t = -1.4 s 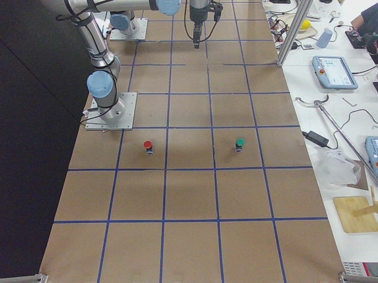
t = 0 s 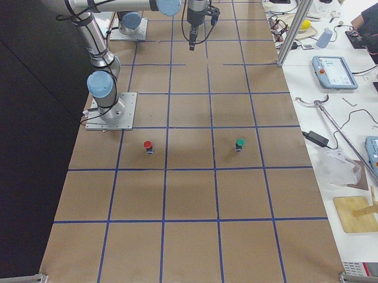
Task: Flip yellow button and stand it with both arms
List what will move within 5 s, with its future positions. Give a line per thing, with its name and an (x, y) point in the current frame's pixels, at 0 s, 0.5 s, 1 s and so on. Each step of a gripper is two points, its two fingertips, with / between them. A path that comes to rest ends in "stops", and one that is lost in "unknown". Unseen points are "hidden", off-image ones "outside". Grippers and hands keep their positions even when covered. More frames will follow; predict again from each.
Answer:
robot's left gripper: outside outside/(192, 0) outside/(191, 3) (199, 3)/(191, 6) (198, 4)/(191, 7) (198, 4)/(194, 6) (201, 4)/(198, 5) (201, 11)/(199, 10) (201, 4)/outside outside outside
robot's right gripper: (194, 39)/(192, 50) (193, 41)/(190, 52) (192, 41)/(190, 53) (192, 41)/(190, 53) (192, 42)/(189, 53) (192, 42)/(189, 54) (192, 44)/(189, 55) (199, 44)/(193, 56) (215, 30)/(200, 41) (217, 13)/(201, 23) outside/(196, 7)

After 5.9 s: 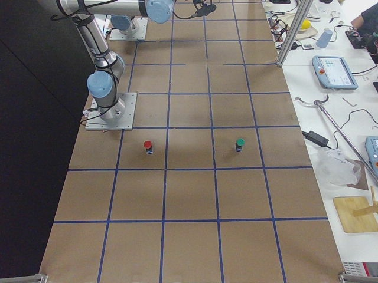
yellow push button: hidden hidden hidden hidden hidden hidden (206, 27) (198, 57) (192, 88) (187, 119) (188, 131)
robot's left gripper: outside outside outside outside outside outside (201, 6)/outside (199, 2)/(199, 2) outside outside outside
robot's right gripper: outside outside outside outside outside outside (209, 22)/(202, 27) (198, 58)/(194, 65) (187, 85)/(188, 92) (185, 115)/(189, 121) (189, 136)/(195, 140)

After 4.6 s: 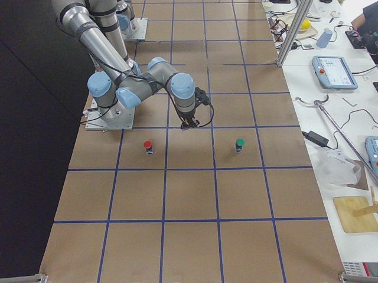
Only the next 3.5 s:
yellow push button: (185, 126) (189, 132) (193, 139) (196, 145) stops
robot's right gripper: (186, 121)/(191, 126) (190, 138)/(196, 141) (192, 139)/(199, 142) (191, 137)/(203, 142) (191, 124)/(204, 134) (193, 88)/(199, 103) (197, 61)/(196, 76) (197, 50)/(194, 62)

